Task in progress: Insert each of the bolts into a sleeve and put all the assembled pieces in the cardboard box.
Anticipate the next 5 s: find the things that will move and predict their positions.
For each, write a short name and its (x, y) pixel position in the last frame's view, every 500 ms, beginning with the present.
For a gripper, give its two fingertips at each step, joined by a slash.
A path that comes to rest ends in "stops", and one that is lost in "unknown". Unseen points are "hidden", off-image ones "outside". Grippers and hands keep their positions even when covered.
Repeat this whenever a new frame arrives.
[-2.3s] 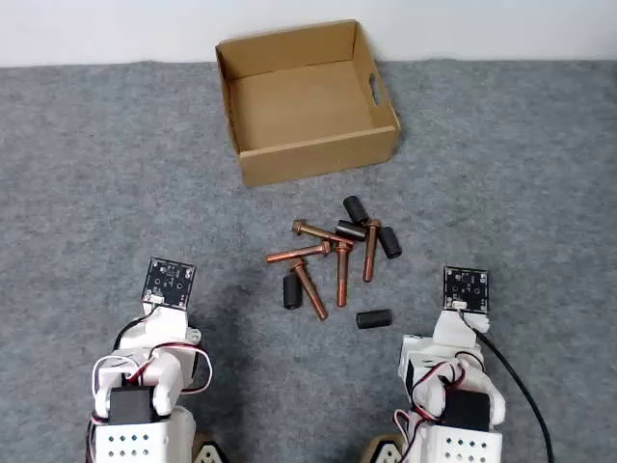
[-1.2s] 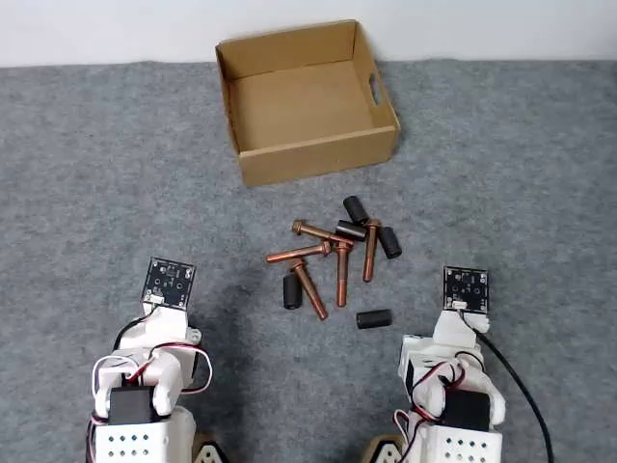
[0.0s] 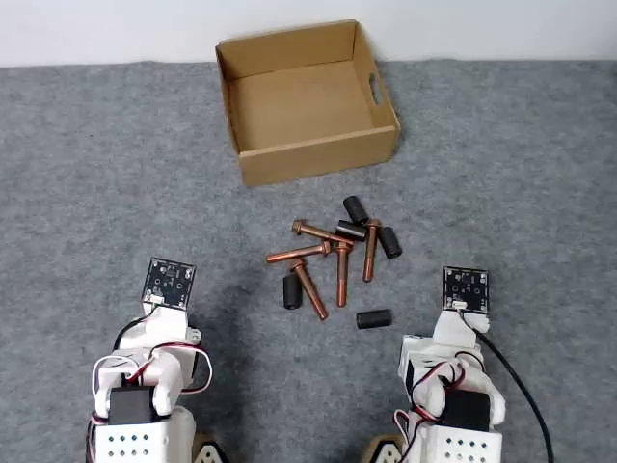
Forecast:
right gripper: (440, 340)/(447, 340) (440, 337)/(447, 338) (436, 287)/(446, 287) (424, 243)/(439, 242) (386, 229)/(411, 225) (369, 232)/(396, 226) (374, 234)/(400, 227) (378, 243)/(401, 237) (381, 239)/(401, 233) (390, 221)/(410, 217) (461, 241)/(483, 242)

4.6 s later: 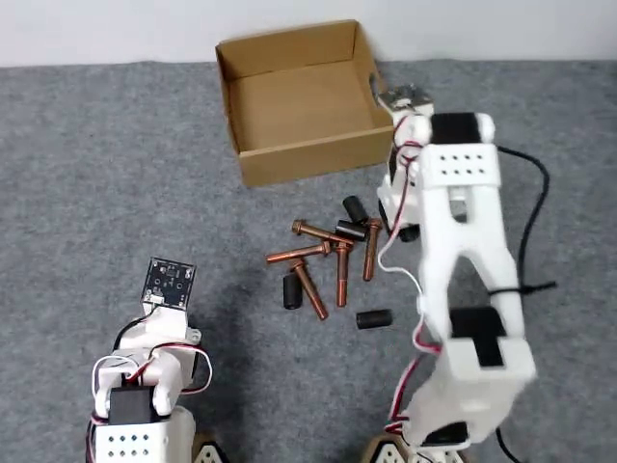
left gripper: (174, 326)/(182, 328) (174, 326)/(182, 328) (174, 324)/(182, 326) (174, 294)/(181, 296) (233, 253)/(242, 260) (272, 233)/(275, 253) (296, 231)/(297, 255) (305, 237)/(308, 259) (309, 244)/(312, 256) (314, 218)/(318, 230) (273, 231)/(281, 240)
right gripper: (391, 218)/(412, 214) (478, 247)/(500, 249) (474, 298)/(496, 306) (468, 316)/(490, 327) stops

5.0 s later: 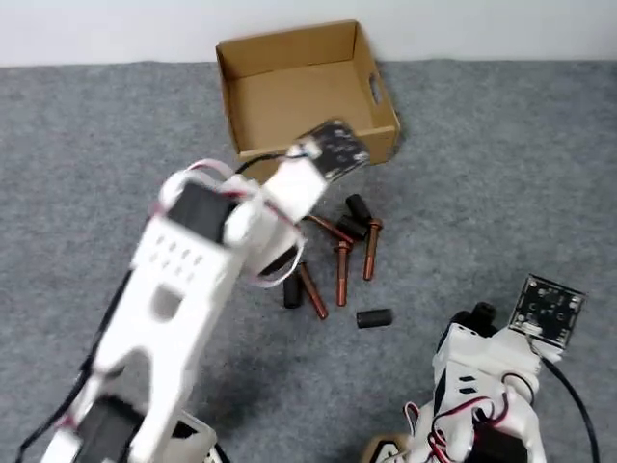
black sleeve: (481, 317) (424, 316) (367, 316) (340, 313) (320, 311) (312, 310) (313, 312) (329, 310) (356, 305) (378, 293) (379, 240)
copper bolt: hidden hidden (200, 258) (230, 265) (267, 274) (285, 278) (298, 294) (323, 301) (353, 295) (378, 283) (378, 232)
left gripper: (273, 231)/(281, 240) (234, 238)/(249, 246) (196, 245)/(216, 252) (216, 251)/(237, 258) (250, 258)/(272, 262) (268, 263)/(289, 268) (282, 283)/(303, 293) (262, 283)/(280, 292) (216, 260)/(228, 265) (179, 248)/(186, 250) (180, 274)/(187, 276)
right gripper: (468, 315)/(491, 326) (411, 319)/(435, 319) (355, 322)/(379, 313) (327, 320)/(351, 307) (307, 317)/(330, 301) (299, 316)/(322, 299) (301, 318)/(323, 300) (317, 312)/(339, 297) (343, 301)/(367, 292) (364, 286)/(390, 282) (362, 236)/(390, 232)

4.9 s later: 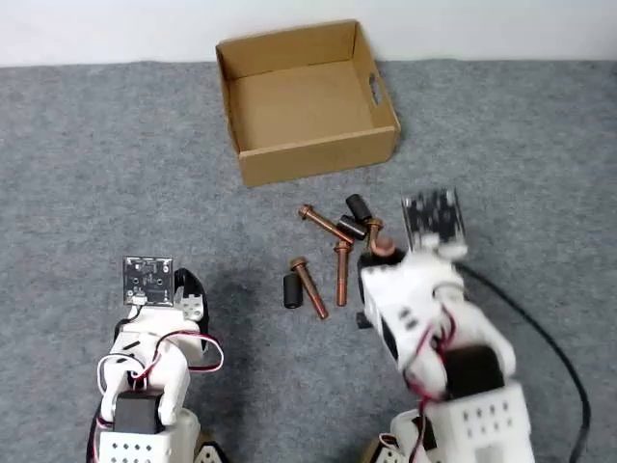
black sleeve: (385, 263) (356, 147) hidden hidden hidden hidden (311, 142) stops
copper bolt: (384, 256) (355, 139) (337, 110) (329, 106) hidden (308, 139) stops
left gripper: (179, 271)/(186, 272) (183, 288)/(189, 290) stops
right gripper: (367, 259)/(396, 255) (341, 145)/(367, 140) (328, 118)/(349, 111) (321, 122)/(340, 113) (314, 130)/(339, 118) (308, 125)/(337, 111) (319, 144)/(347, 133) (335, 185)/(363, 177) (346, 198)/(372, 192) (354, 190)/(378, 184) (362, 181)/(383, 177)

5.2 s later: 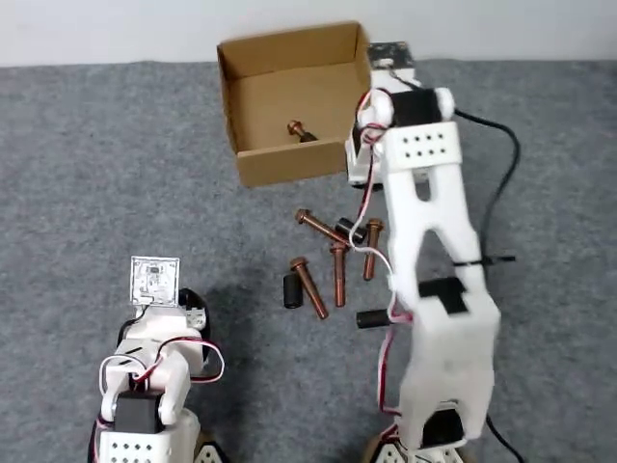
black sleeve: hidden hidden (457, 297) (483, 311) (496, 312) (499, 313) (500, 313) (500, 313) (500, 313) (500, 313) (494, 312)
copper bolt: (371, 249) (371, 249) (371, 249) (371, 249) (371, 249) (371, 249) (371, 249) (371, 249) (373, 248) (367, 232) (377, 186)
left gripper: (183, 291)/(190, 293) (183, 291)/(190, 293) (183, 301)/(190, 303) (192, 287)/(200, 288) (218, 291)/(228, 295) (289, 259)/(305, 267) (356, 228)/(378, 239) (365, 238)/(388, 250) (366, 241)/(382, 247) (360, 229)/(374, 234) (367, 187)/(383, 195)
right gripper: (365, 177)/(386, 175) (461, 214)/(482, 217) (444, 299)/(468, 304) (469, 311)/(493, 319) (482, 311)/(505, 323) (484, 312)/(508, 325) (485, 312)/(508, 325) (485, 312)/(508, 325) (485, 312)/(508, 325) (484, 312)/(507, 326) (479, 311)/(502, 324)

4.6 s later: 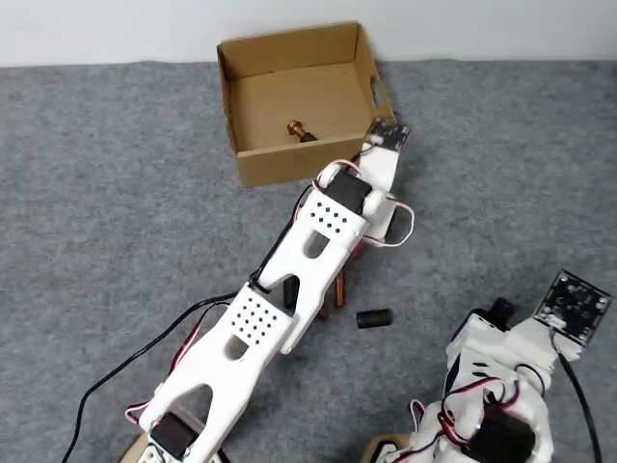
black sleeve: (499, 313) (493, 311) (486, 309) (435, 294) (364, 307) (319, 313) (316, 311) (316, 311) (315, 313) (321, 312) (383, 308)
copper bolt: (365, 229) (380, 175) (394, 122) (301, 203) (288, 235) (286, 258) (294, 260) (298, 266) (308, 294) (320, 304) (383, 301)
left gripper: (359, 226)/(372, 231) (369, 177)/(385, 186) (380, 129)/(398, 141) (288, 203)/(308, 209) (276, 233)/(295, 238) (274, 254)/(293, 258) (282, 255)/(301, 258) (285, 261)/(304, 267) (293, 290)/(311, 304) (286, 302)/(312, 315) (212, 268)/(229, 274)
right gripper: (484, 313)/(507, 326) (477, 311)/(501, 324) (470, 310)/(495, 321) (420, 297)/(446, 303) (351, 316)/(376, 308) (306, 324)/(330, 306) (302, 319)/(326, 300) (302, 319)/(326, 300) (303, 321)/(327, 301) (311, 318)/(336, 297) (368, 308)/(398, 301)

